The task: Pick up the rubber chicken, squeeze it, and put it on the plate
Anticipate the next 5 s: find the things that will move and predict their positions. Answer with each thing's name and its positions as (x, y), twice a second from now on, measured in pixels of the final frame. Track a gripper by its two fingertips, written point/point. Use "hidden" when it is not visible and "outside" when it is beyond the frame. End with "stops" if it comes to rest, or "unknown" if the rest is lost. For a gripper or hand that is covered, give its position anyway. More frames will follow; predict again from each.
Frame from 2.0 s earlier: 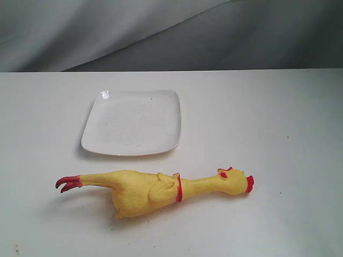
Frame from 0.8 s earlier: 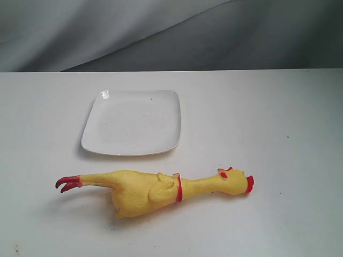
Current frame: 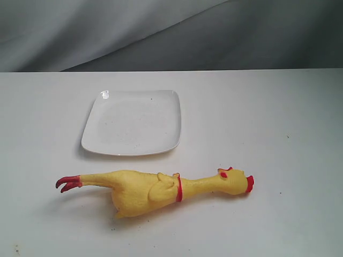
yellow rubber chicken: (156, 190) (156, 190) (156, 190) (156, 190) (161, 187) (165, 164) (166, 112) (150, 114) (150, 114) (156, 150) (162, 148)
robot's left gripper: outside outside outside outside outside outside outside outside outside (41, 57)/(38, 137) (54, 24)/(78, 85)
robot's right gripper: outside (254, 85)/(254, 85) (206, 174)/(208, 147) (192, 203)/(191, 175) (186, 193)/(187, 183) (193, 175)/(194, 166) (209, 139)/(211, 129) (193, 148)/(195, 138) (192, 148)/(194, 139) (194, 180)/(196, 170) (196, 177)/(197, 168)

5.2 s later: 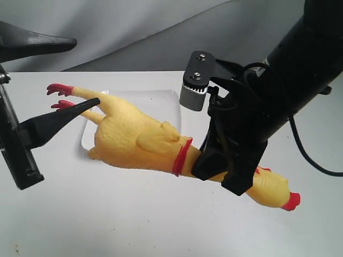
yellow rubber chicken: (164, 148) (164, 147) (163, 145) (162, 146) (159, 148) (157, 152) (161, 160) (162, 162) (161, 164) stops
robot's left gripper: (75, 44)/(97, 101) (67, 33)/(89, 73) (10, 97)/(16, 121) (57, 96)/(62, 156) (96, 92)/(102, 172) (129, 104)/(130, 181) (136, 129)/(135, 168) (134, 142)/(133, 174) (136, 118)/(139, 196) (131, 138)/(132, 177) (129, 135)/(131, 177)
robot's right gripper: (197, 175)/(198, 167) (196, 174)/(198, 165) (196, 172)/(197, 164) (194, 172)/(196, 164) (195, 176)/(196, 168) (191, 178)/(192, 170) (191, 181)/(192, 173) stops

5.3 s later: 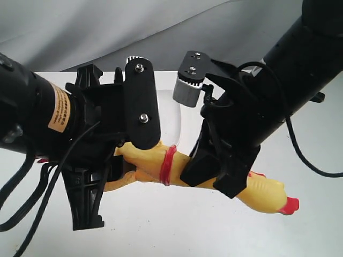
yellow rubber chicken: (160, 166) (160, 163) (160, 166) (160, 162) (138, 131) (132, 100) (132, 110) (132, 116) stops
robot's left gripper: (129, 141)/(131, 172) (123, 117)/(127, 193) (123, 136)/(125, 173) (115, 118)/(123, 191) (82, 97)/(93, 149) outside/(20, 43) outside outside outside stops
robot's right gripper: (187, 180)/(189, 173) (188, 178)/(189, 172) (187, 180)/(188, 173) (187, 177)/(188, 171) (171, 145)/(174, 139) (156, 115)/(159, 112) (143, 126)/(145, 123) (146, 115)/(159, 100) (137, 59)/(137, 59) outside outside

